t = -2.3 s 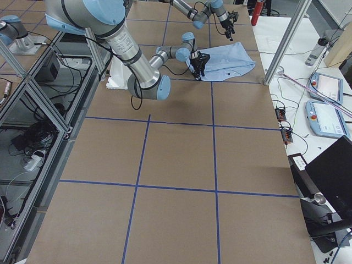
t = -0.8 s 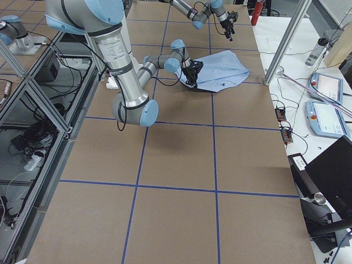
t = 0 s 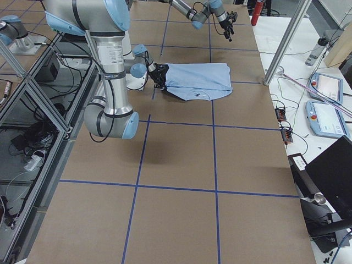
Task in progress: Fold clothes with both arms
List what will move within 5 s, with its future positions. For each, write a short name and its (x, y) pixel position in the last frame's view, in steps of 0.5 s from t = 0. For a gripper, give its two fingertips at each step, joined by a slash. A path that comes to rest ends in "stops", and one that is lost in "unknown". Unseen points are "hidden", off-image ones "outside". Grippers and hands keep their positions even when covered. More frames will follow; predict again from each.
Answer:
light blue shirt: (198, 81) (194, 81) (194, 81) (194, 81) (194, 81) (194, 81) (194, 81) (194, 81) (193, 82) (191, 83) (190, 83)
robot's right gripper: (166, 90)/(166, 90) (163, 87)/(161, 91) (163, 78)/(160, 88) (162, 78)/(162, 86) (163, 82)/(163, 87) (165, 85)/(165, 89) (165, 87)/(165, 87) (167, 86)/(167, 86) (163, 94)/(163, 94) (155, 94)/(155, 94) (157, 90)/(156, 95)

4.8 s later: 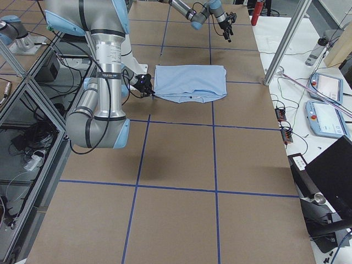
robot's left gripper: (232, 36)/(230, 43) (226, 38)/(224, 43) (197, 46)/(196, 48) (173, 57)/(174, 57) (163, 63)/(164, 64) (158, 66)/(160, 67) stops
robot's right gripper: (154, 94)/(154, 95) (162, 83)/(159, 94) (166, 78)/(163, 90) (168, 79)/(164, 91) stops

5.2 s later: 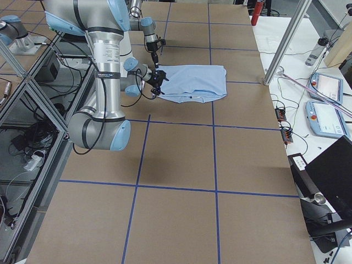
light blue shirt: (190, 83) (190, 83) (190, 83) (190, 83) (190, 83) (190, 83) (190, 83) (190, 83) (187, 79) (184, 76) (180, 76)
robot's left gripper: (157, 68)/(158, 69) (158, 68)/(158, 68) (158, 68)/(158, 68) (158, 68)/(158, 68) (157, 68)/(158, 68) (157, 68)/(158, 68) (157, 68)/(158, 68) (157, 68)/(157, 68) (158, 60)/(158, 60) (154, 42)/(154, 42) (152, 35)/(152, 35)
robot's right gripper: (168, 82)/(164, 94) (169, 81)/(164, 92) (167, 87)/(161, 96) (166, 87)/(159, 96) (165, 89)/(159, 97) (165, 90)/(160, 97) (164, 91)/(160, 97) (162, 94)/(162, 94) (163, 86)/(163, 87) (160, 75)/(160, 75) (157, 69)/(157, 69)

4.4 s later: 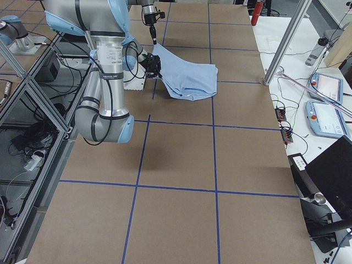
robot's left gripper: (156, 46)/(156, 46) (151, 35)/(151, 35) (159, 41)/(159, 41) (173, 47)/(173, 47) (186, 47)/(186, 47) (198, 50)/(198, 50) (201, 56)/(201, 56) (201, 57)/(201, 57) (201, 57)/(201, 57) (199, 52)/(199, 56) (198, 51)/(198, 55)
robot's right gripper: (161, 78)/(161, 78) (157, 69)/(157, 69) (166, 71)/(165, 71) (180, 75)/(180, 75) (190, 82)/(190, 82) (191, 83)/(191, 83) (193, 84)/(192, 84) (199, 84)/(199, 85) (202, 88)/(202, 89) (202, 80)/(199, 87) (194, 79)/(191, 88)

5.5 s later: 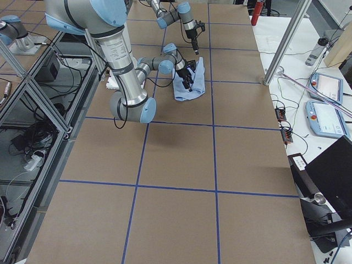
robot's left gripper: (198, 51)/(198, 55) (198, 51)/(198, 55) (198, 50)/(198, 55) (197, 52)/(197, 57) (195, 58)/(195, 64) (196, 62)/(197, 69) (206, 60)/(207, 67) (218, 57)/(219, 64) (219, 52)/(218, 58) stops
robot's right gripper: (192, 84)/(191, 91) (193, 86)/(193, 93) (204, 91)/(204, 97) (210, 84)/(209, 92) (211, 81)/(210, 89) (211, 81)/(211, 89) (212, 81)/(211, 89) (209, 75)/(208, 83) (199, 74)/(199, 82) (197, 78)/(196, 85) (195, 83)/(195, 87)

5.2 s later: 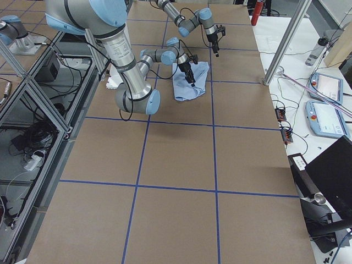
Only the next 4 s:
robot's right gripper: (194, 83)/(194, 87) (194, 85)/(194, 88) (195, 86)/(195, 86) (204, 87)/(204, 87) (212, 90)/(212, 92) (211, 77)/(211, 84) (201, 79)/(200, 85) (198, 83)/(198, 87) (196, 84)/(195, 87)

